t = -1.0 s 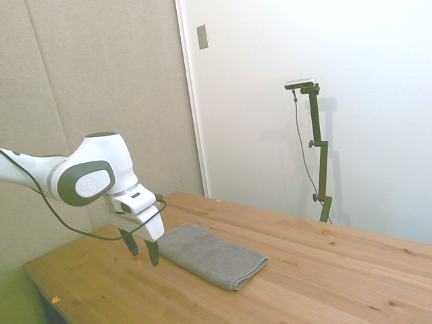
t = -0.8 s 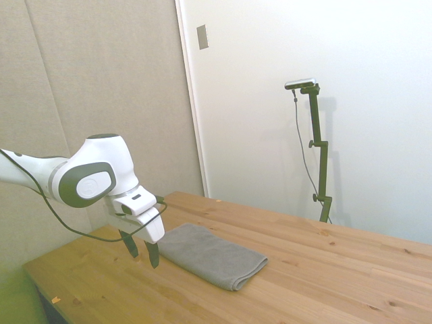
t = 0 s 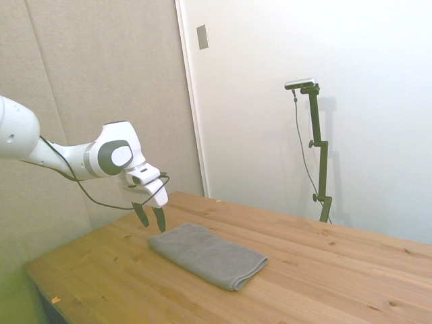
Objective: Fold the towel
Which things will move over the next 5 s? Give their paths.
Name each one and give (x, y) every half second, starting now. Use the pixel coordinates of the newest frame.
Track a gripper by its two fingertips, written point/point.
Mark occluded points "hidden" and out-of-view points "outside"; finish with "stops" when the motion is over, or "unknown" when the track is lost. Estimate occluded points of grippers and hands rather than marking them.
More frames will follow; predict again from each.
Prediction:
gray towel: (207, 256) (207, 256) (207, 256) (207, 256) (207, 256) (208, 255) (208, 255) (207, 255) (207, 252) (212, 249) (218, 247)
gripper: (163, 230)/(148, 225) (163, 226)/(152, 225) (164, 233)/(154, 234) (165, 234)/(156, 238) (171, 235)/(163, 240) (169, 237)/(162, 241) (167, 241)/(164, 242) (165, 240)/(164, 240) (166, 233)/(166, 233) (177, 216)/(177, 216) (197, 219)/(197, 219)

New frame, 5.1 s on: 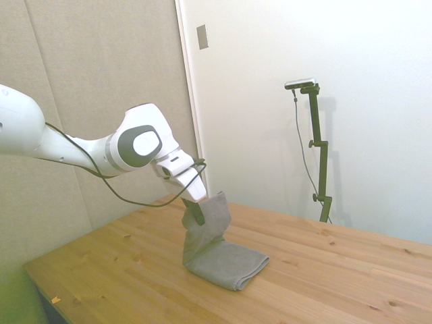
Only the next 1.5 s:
gray towel: (219, 246) (227, 255) (229, 264) (229, 264)
gripper: (202, 222)/(202, 222) (214, 232)/(214, 232) (216, 233)/(211, 229) (174, 245)/(159, 237)

